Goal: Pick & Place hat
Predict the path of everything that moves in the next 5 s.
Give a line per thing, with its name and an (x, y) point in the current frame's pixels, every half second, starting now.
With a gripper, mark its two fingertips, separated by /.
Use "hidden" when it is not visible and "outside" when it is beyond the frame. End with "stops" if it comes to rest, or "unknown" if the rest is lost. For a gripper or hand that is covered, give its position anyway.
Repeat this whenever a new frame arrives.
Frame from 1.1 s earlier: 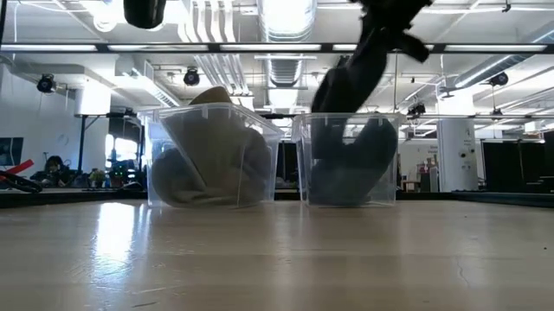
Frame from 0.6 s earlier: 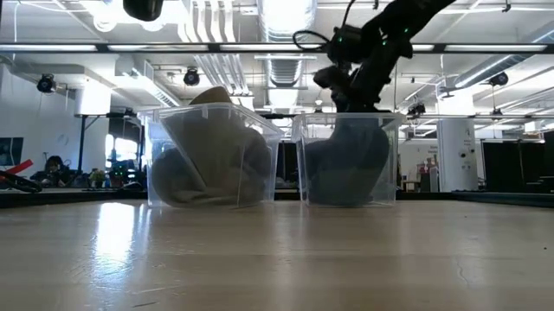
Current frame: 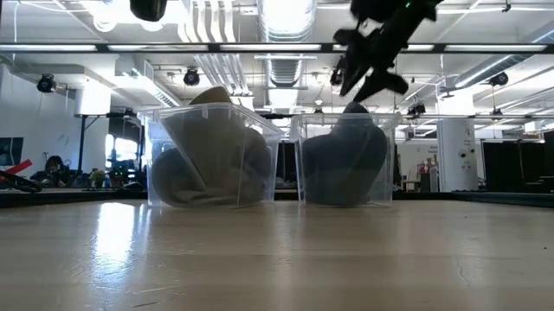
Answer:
robot's left gripper: outside outside outside (160, 22)/outside (143, 39)/(128, 16) (142, 72)/(130, 50) (136, 73)/(122, 57) (136, 83)/(123, 68) stops
robot's right gripper: (339, 103)/(348, 110) (388, 8)/(390, 23) outside/(448, 12) (462, 14)/(449, 33) (462, 68)/(453, 85) (463, 131)/(455, 144) (466, 146)/(458, 158) (466, 146)/(459, 158) (466, 146)/(459, 158) (450, 119)/(441, 132) (459, 61)/(440, 72)

